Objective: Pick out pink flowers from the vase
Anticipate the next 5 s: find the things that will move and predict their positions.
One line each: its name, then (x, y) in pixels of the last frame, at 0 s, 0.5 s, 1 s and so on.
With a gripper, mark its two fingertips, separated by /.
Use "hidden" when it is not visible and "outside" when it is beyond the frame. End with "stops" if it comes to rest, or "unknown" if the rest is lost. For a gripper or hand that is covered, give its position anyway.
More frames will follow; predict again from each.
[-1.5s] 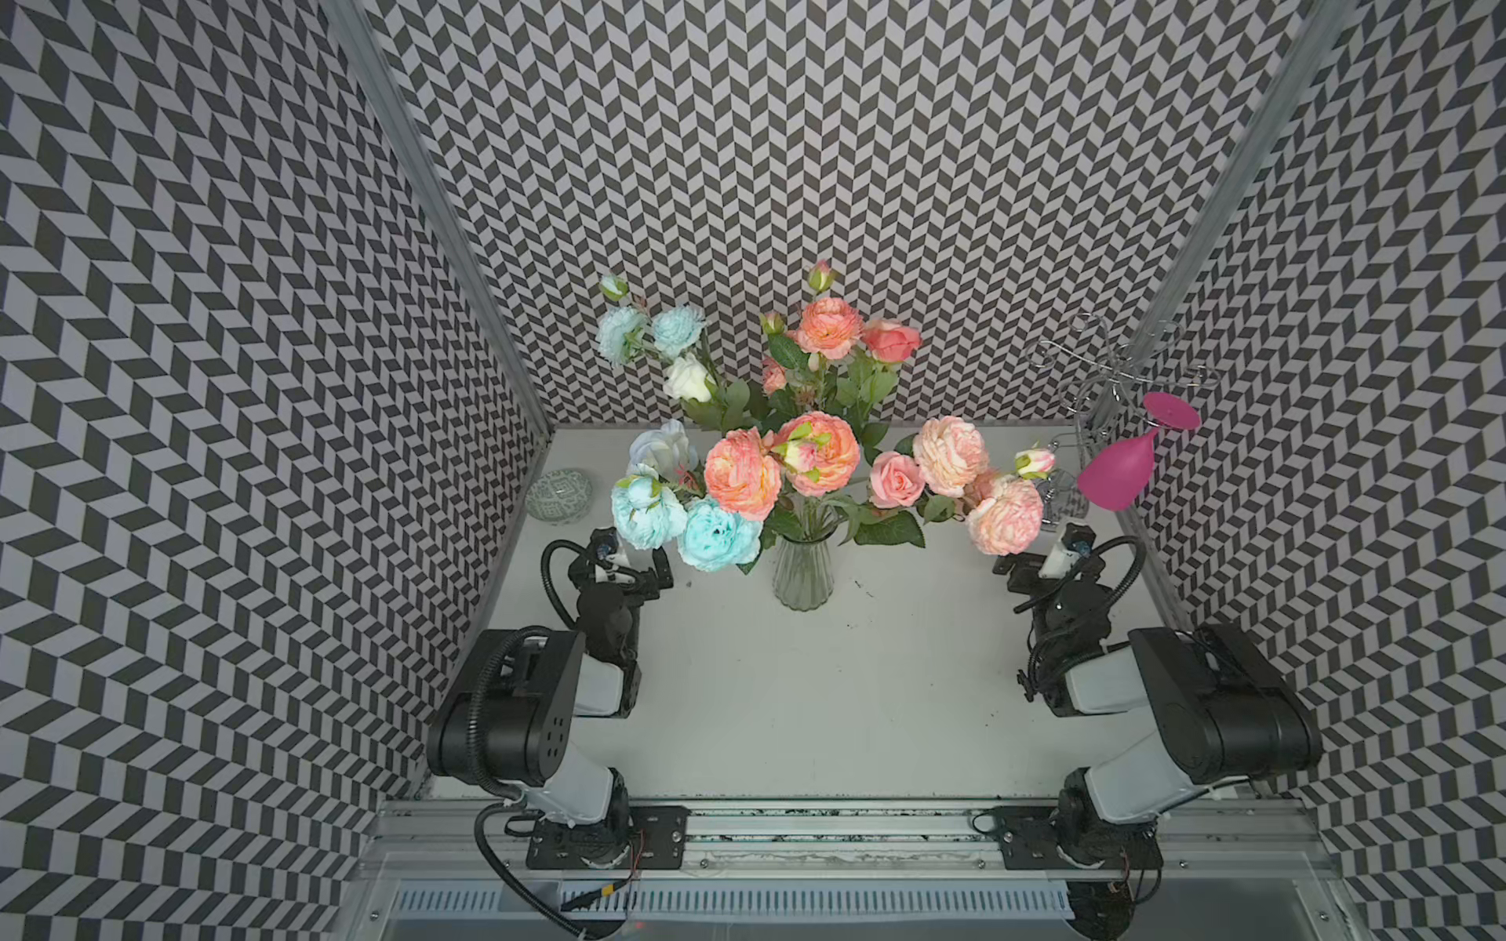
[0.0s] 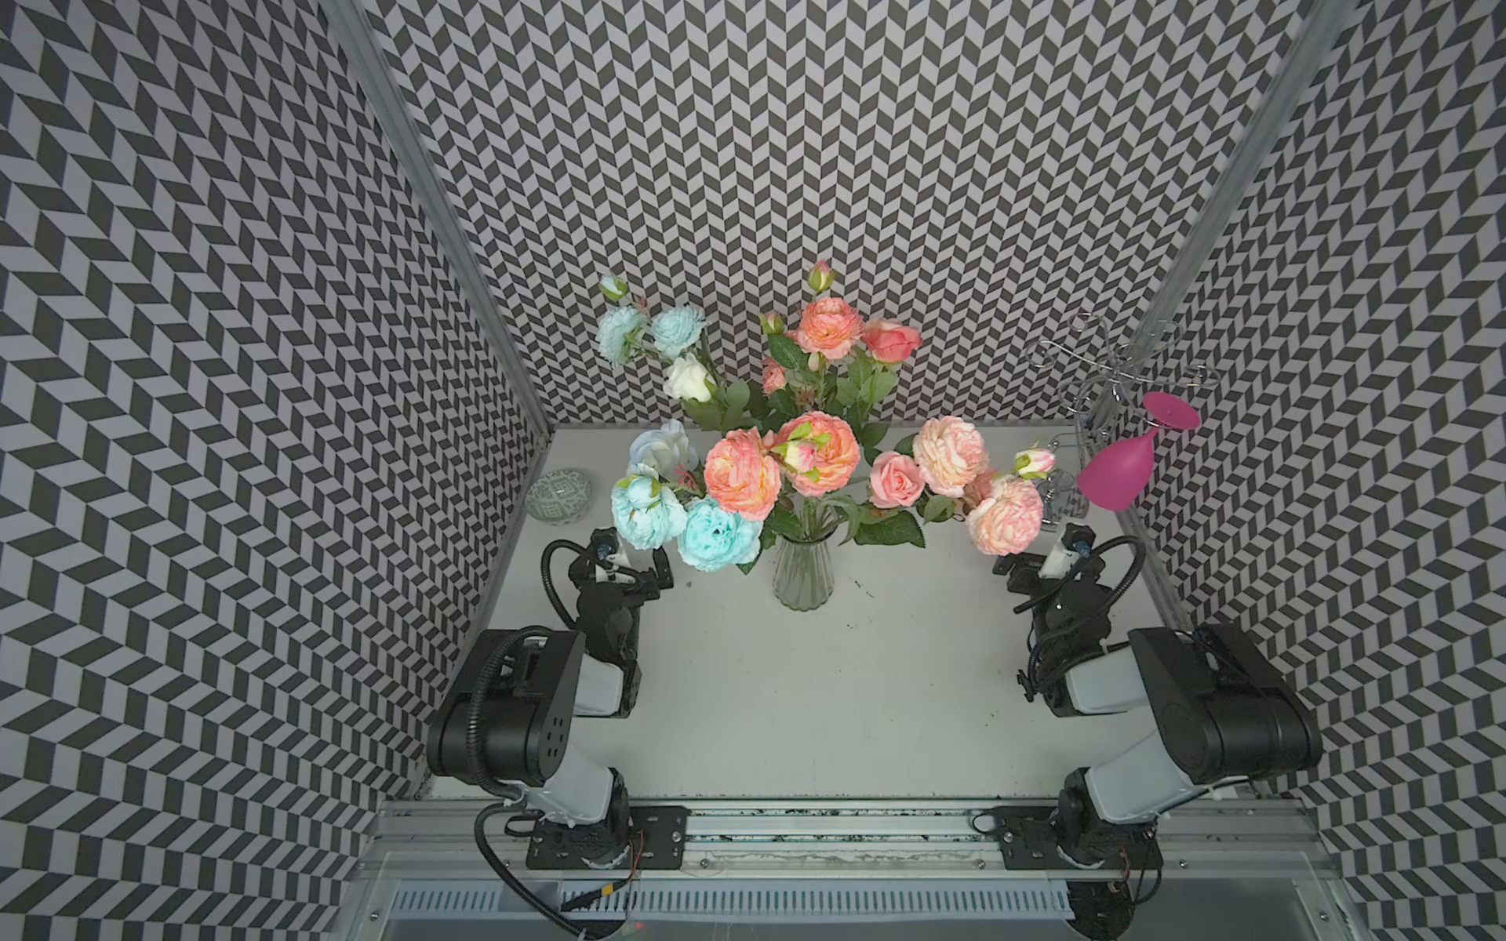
single pink rose: (866, 506) (866, 506) (866, 506) (866, 506) (866, 506) (866, 506) (868, 504) (880, 496) (892, 487) (883, 462) (874, 453)
orange-pink peony stem: (786, 480) (786, 480) (786, 480) (786, 480) (786, 480) (786, 480) (791, 478) (814, 467) (838, 456) (855, 446) (868, 452)
pale pink peony stem: (951, 492) (951, 492) (951, 492) (951, 492) (951, 492) (951, 492) (953, 488) (963, 469) (974, 449) (961, 424) (961, 418)
turquoise peony stem: (694, 525) (694, 525) (694, 525) (694, 525) (694, 525) (694, 525) (699, 523) (722, 513) (746, 503) (790, 507) (814, 522)
robot's left gripper: (595, 541)/(655, 535) (595, 541)/(655, 535) (579, 507)/(639, 492) (647, 538)/(707, 527) (712, 598)/(771, 613) (739, 564)/(797, 587) (755, 538)/(814, 560) (752, 528)/(812, 547) (766, 516)/(826, 535) (768, 513)/(828, 528) (761, 506)/(821, 519)
robot's right gripper: (1010, 527)/(1070, 535) (1008, 533)/(1068, 541) (1025, 483)/(1076, 496) (972, 516)/(1013, 535) (983, 522)/(1027, 546) (980, 524)/(1025, 547) (976, 523)/(1023, 544) (959, 526)/(1006, 542) (949, 529)/(995, 543) (936, 535)/(982, 546) (876, 511)/(915, 510)

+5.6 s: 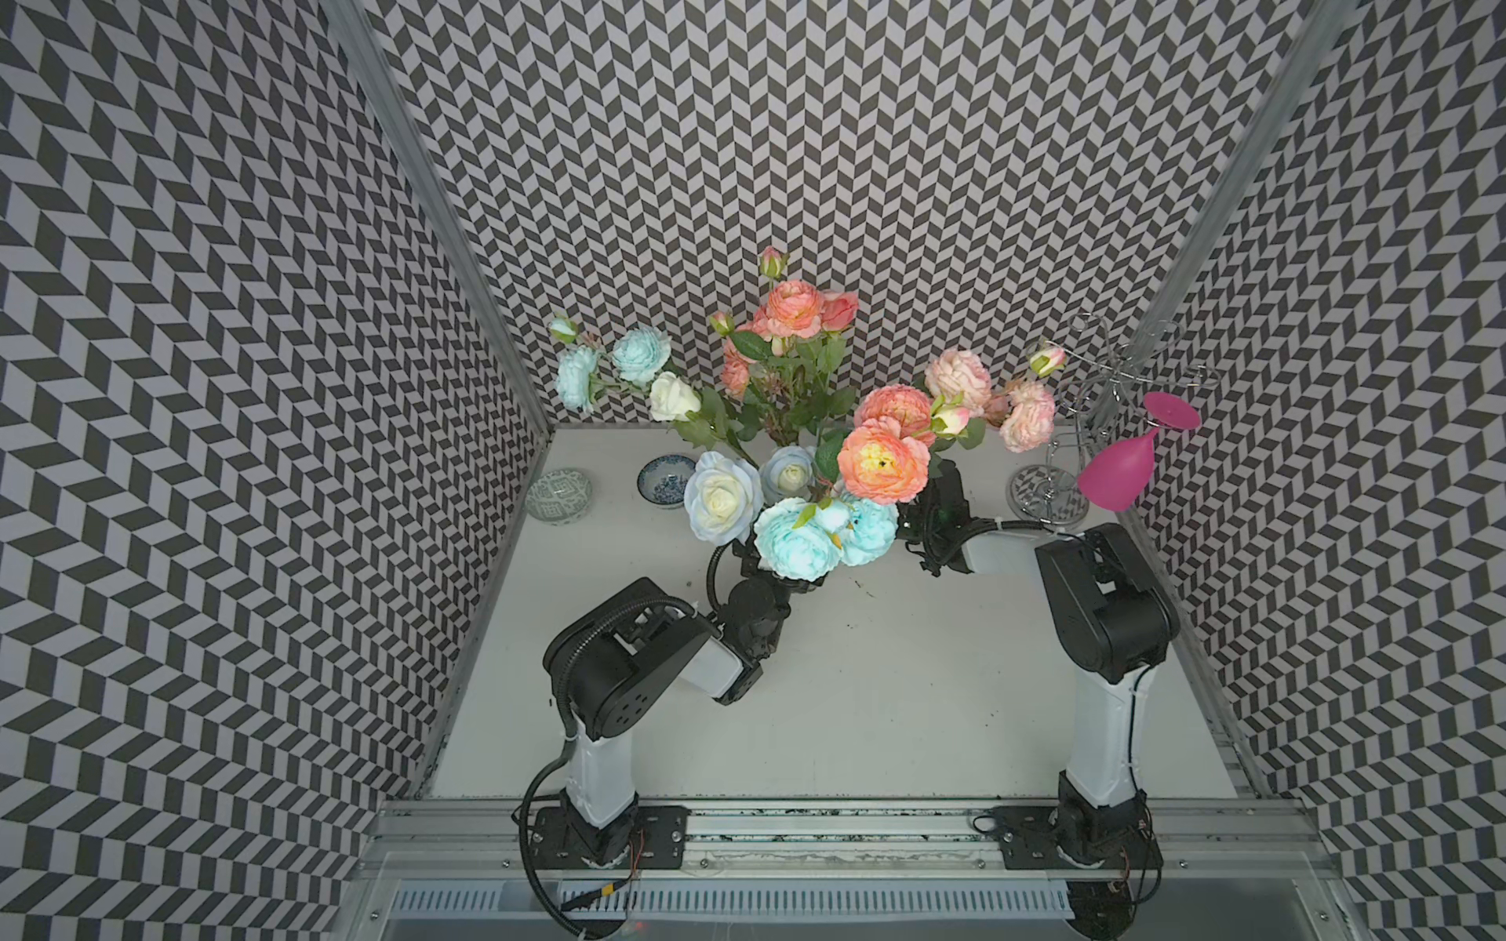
orange-pink peony stem: (875, 461) (878, 459) (880, 473) (885, 473) (883, 471) (873, 466) (862, 484) (852, 484) (854, 483) (865, 488) (875, 489)
pale pink peony stem: (962, 419) (962, 419) (955, 428) (944, 424) (934, 420) (927, 416) (931, 449) (932, 452) (938, 453) (946, 454) (951, 449)
turquoise peony stem: (824, 536) (826, 529) (826, 553) (832, 547) (831, 541) (819, 534) (795, 553) (778, 546) (779, 542) (789, 546) (795, 546)
robot's left gripper: (761, 508)/(820, 525) (771, 506)/(828, 528) (764, 495)/(822, 513) (761, 497)/(811, 510) (770, 497)/(810, 508) (768, 499)/(807, 512) (772, 509)/(810, 525) (785, 510)/(821, 527) stops
robot's right gripper: (827, 518)/(851, 511) (812, 510)/(835, 502) (813, 537)/(834, 529) (809, 548)/(831, 537) (809, 545)/(832, 533) (829, 526)/(859, 517) (870, 538)/(897, 527) (861, 522)/(880, 512) (847, 510)/(862, 499) (842, 511)/(855, 502) (851, 502)/(861, 496)

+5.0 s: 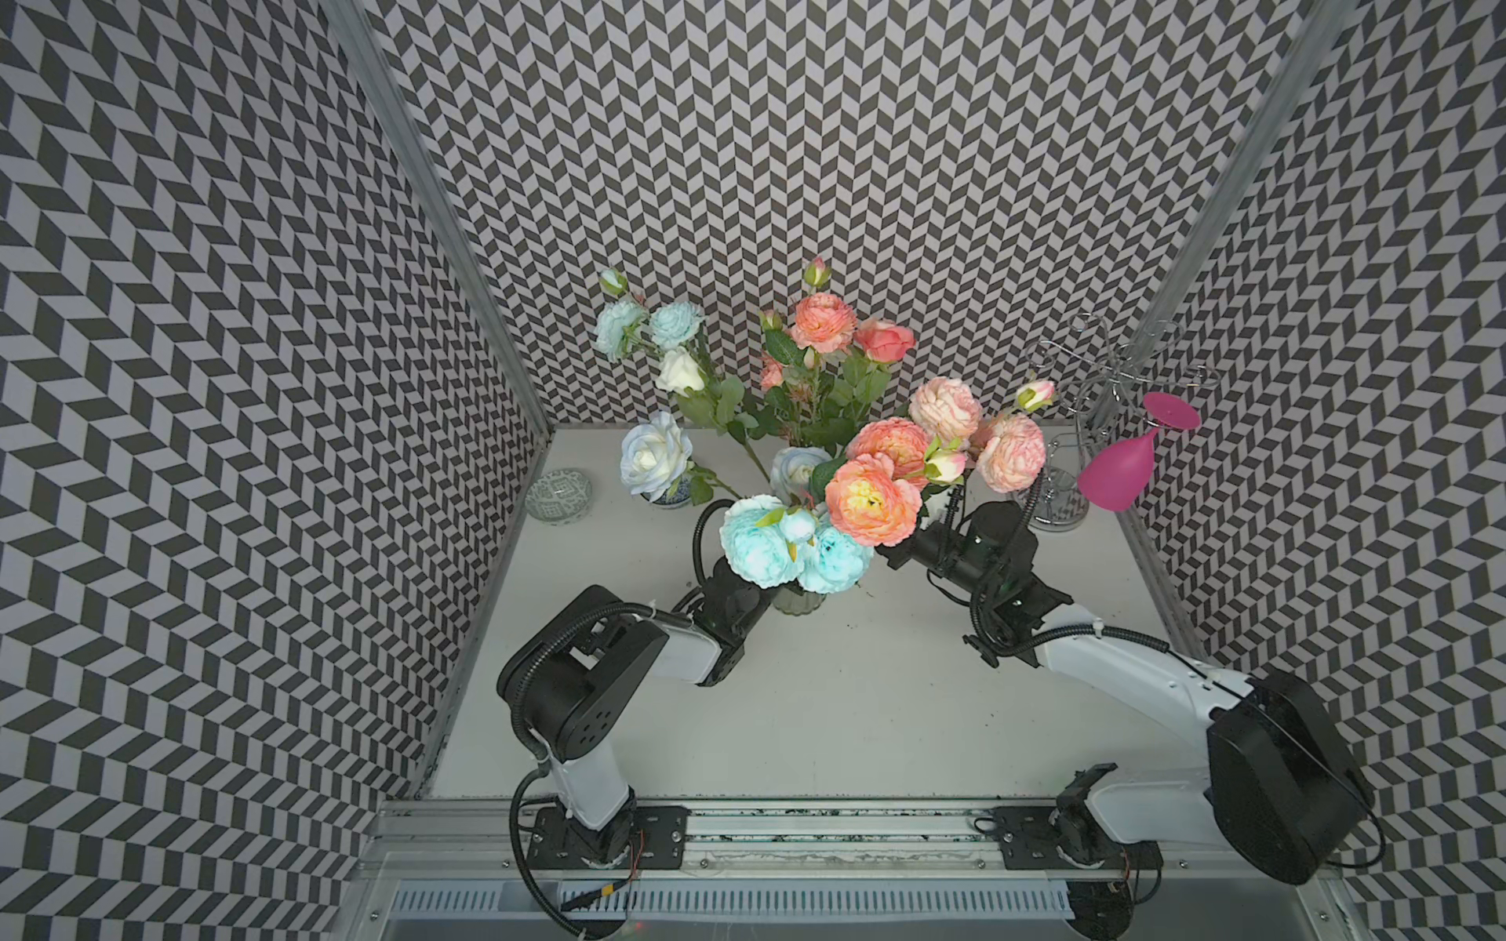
single pink rose: (878, 473) (878, 473) (881, 473) (884, 473) (885, 473) (884, 472) (880, 462) (874, 435) (915, 445) (951, 459) (975, 457)
orange-pink peony stem: (875, 489) (873, 492) (872, 491) (871, 490) (867, 489) (866, 489) (870, 486) (875, 481) (907, 495) (963, 505) (969, 473)
pale pink peony stem: (951, 449) (944, 442) (949, 444) (954, 447) (953, 441) (952, 438) (940, 418) (908, 371) (937, 379) (950, 386) (949, 388)
robot's right gripper: (851, 502)/(861, 496) (849, 495)/(859, 490) (849, 490)/(855, 486) (879, 495)/(881, 494) (905, 494)/(905, 494) (867, 537)/(874, 531) (845, 518)/(851, 512) (825, 483)/(826, 482) (871, 490)/(871, 490) (901, 490)/(901, 490) (925, 488)/(925, 488)

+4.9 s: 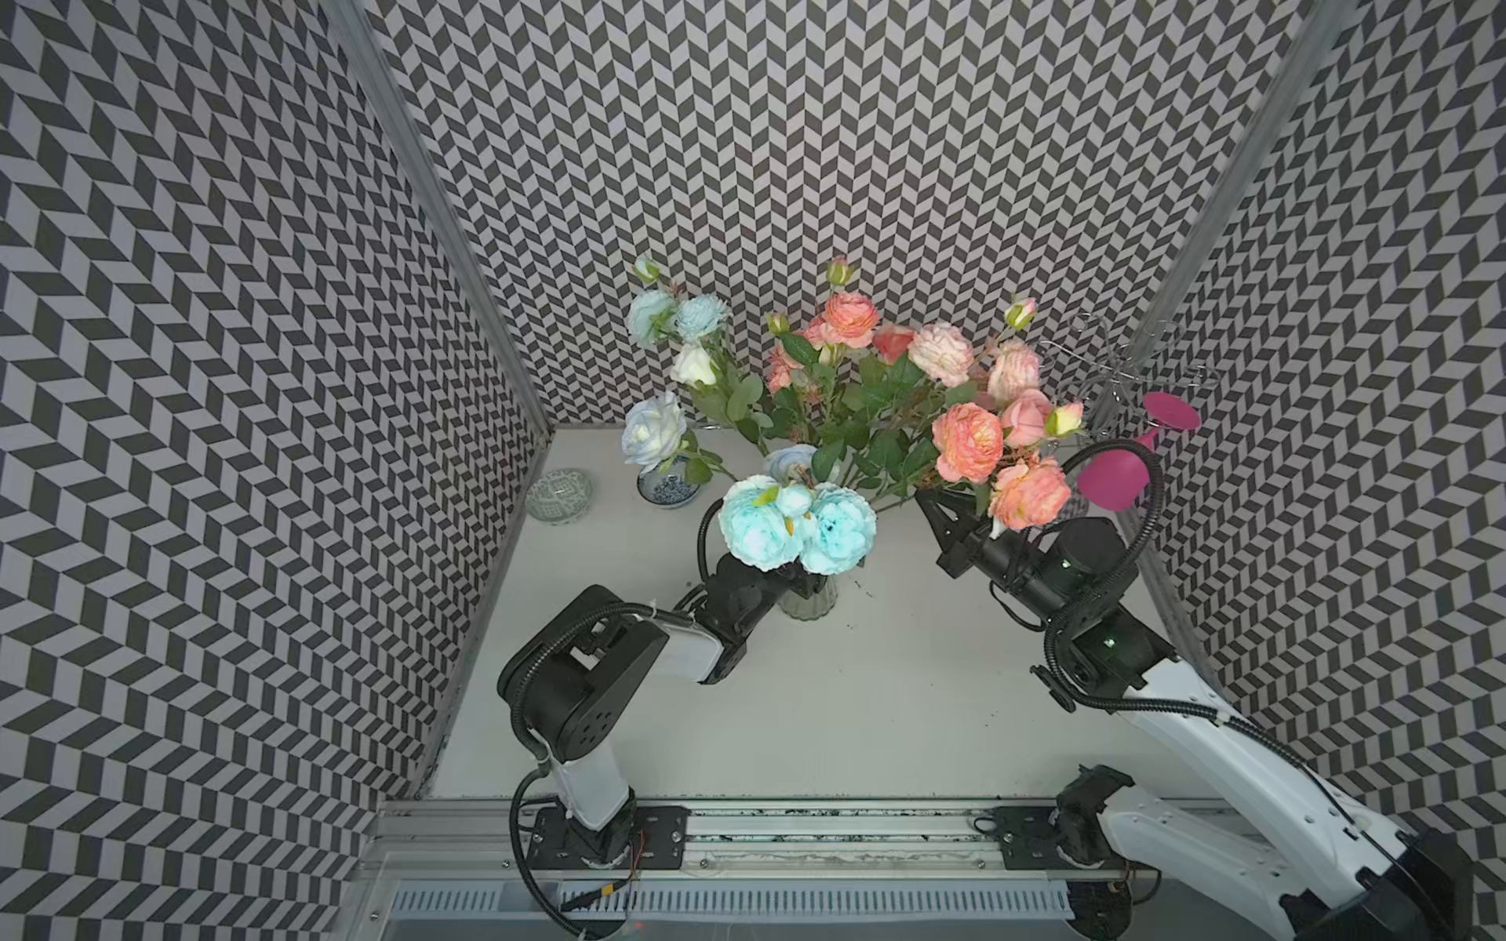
single pink rose: (970, 459) (1012, 449) (1050, 445) (1120, 437) (1159, 430) (1056, 438) (971, 493) (933, 523) (930, 526) stops
orange-pink peony stem: (967, 473) (979, 470) (976, 459) stops
turquoise peony stem: (798, 525) (885, 532) (854, 515) (777, 525) (755, 524) stops
robot's right gripper: (920, 489)/(920, 489) (953, 477)/(953, 477) (979, 469)/(979, 469) (1044, 459)/(1044, 459) (1096, 428)/(1097, 428) (1016, 460)/(1017, 460) (954, 510)/(954, 510) (928, 532)/(930, 534) (933, 514)/(949, 522) (923, 541)/(938, 539) (863, 555)/(878, 545)

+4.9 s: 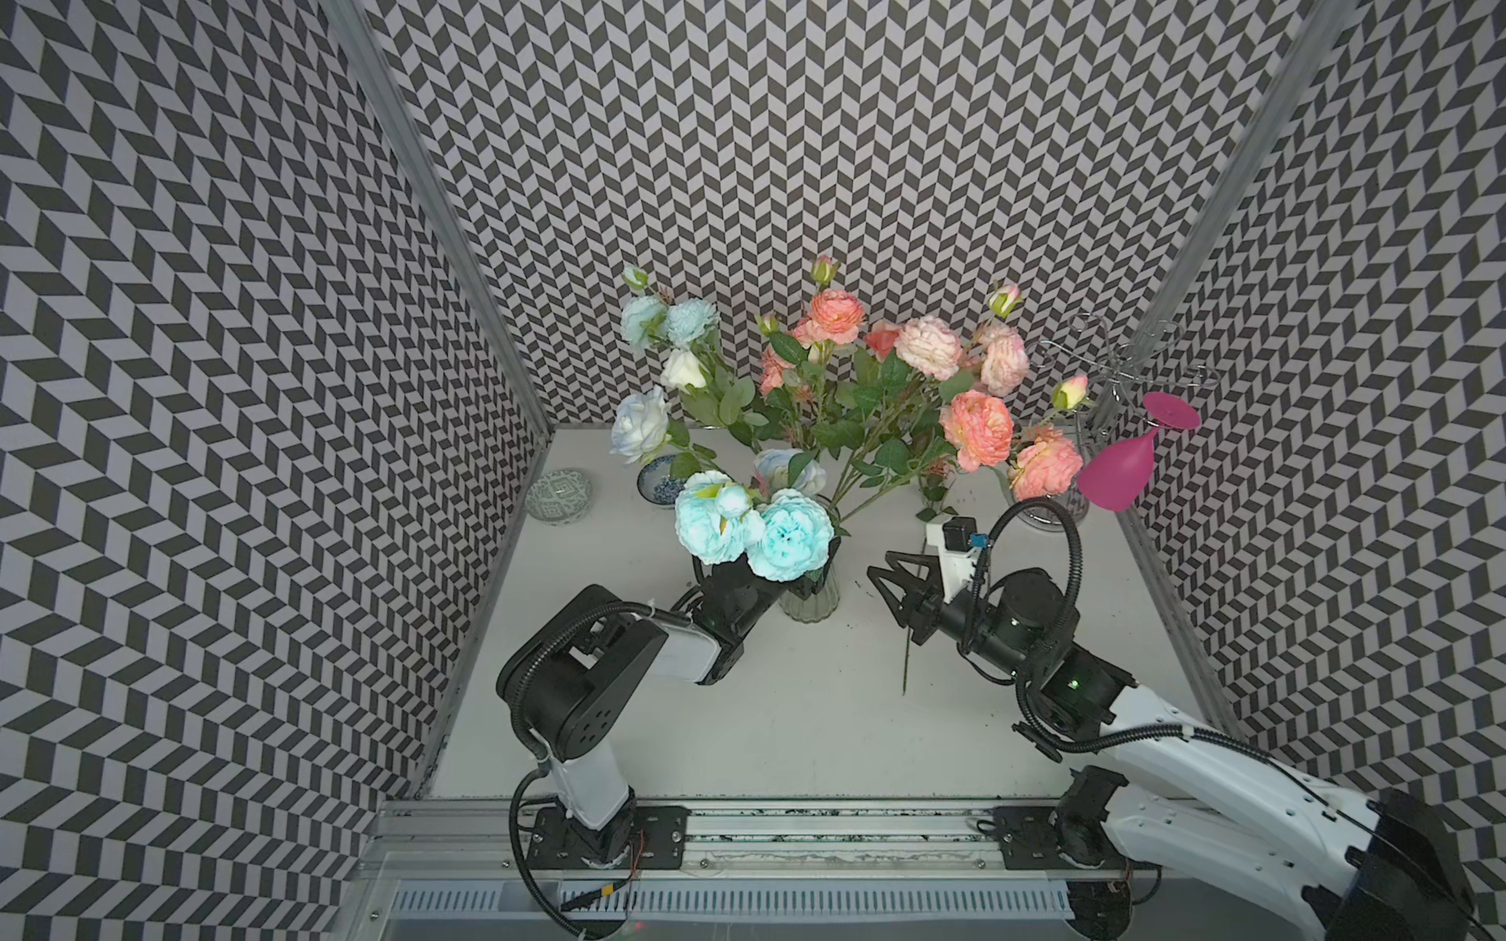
orange-pink peony stem: (976, 452) (968, 439) (960, 426) (931, 409) (946, 407) (948, 417) (942, 422) (935, 415) (940, 412) (1020, 379) (1118, 362)
robot's right gripper: (870, 567)/(886, 556) (853, 519)/(864, 513) (848, 497)/(854, 494) (848, 483)/(848, 483) (870, 464)/(870, 464) (851, 494)/(852, 493) (842, 503)/(852, 497) (832, 495)/(842, 490) (840, 478)/(840, 477) (873, 445)/(874, 444) (1052, 386)/(1053, 386)

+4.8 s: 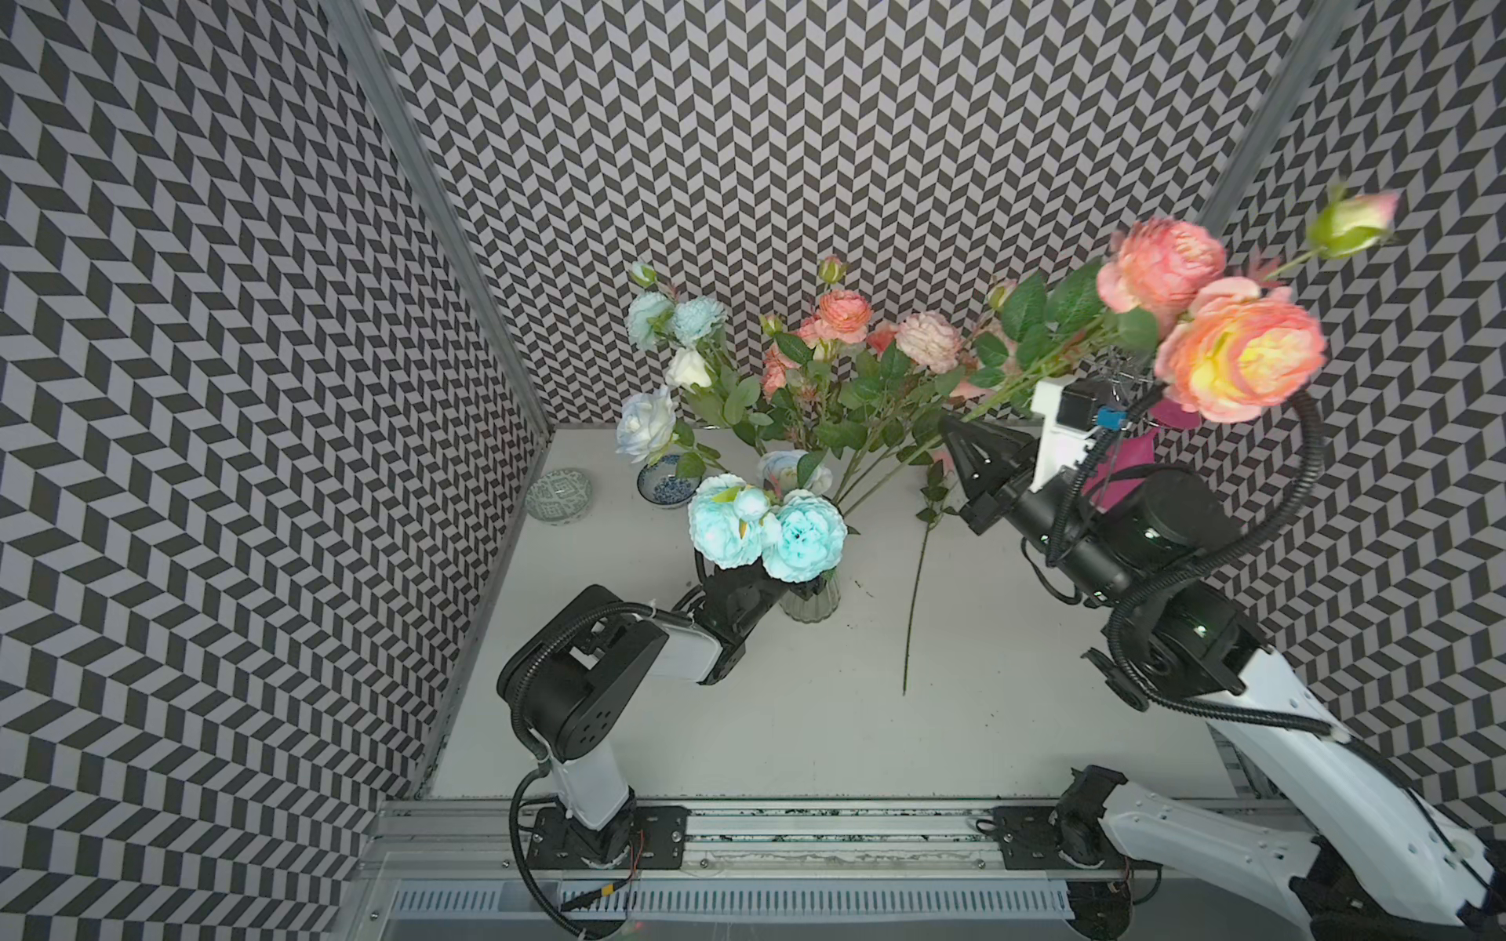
orange-pink peony stem: (1141, 336) (1091, 391) (1037, 437) (977, 467) (931, 484) (911, 486) (887, 482) stops
robot's right gripper: (942, 419)/(943, 419) (1092, 409)/(1093, 409) (984, 525)/(985, 525) (942, 539)/(943, 539) (917, 506)/(917, 506) (901, 521)/(911, 524) (916, 505)/(928, 507) (887, 511)/(898, 507) (876, 479)/(885, 476) (877, 472)/(882, 470) (872, 468)/(878, 466)

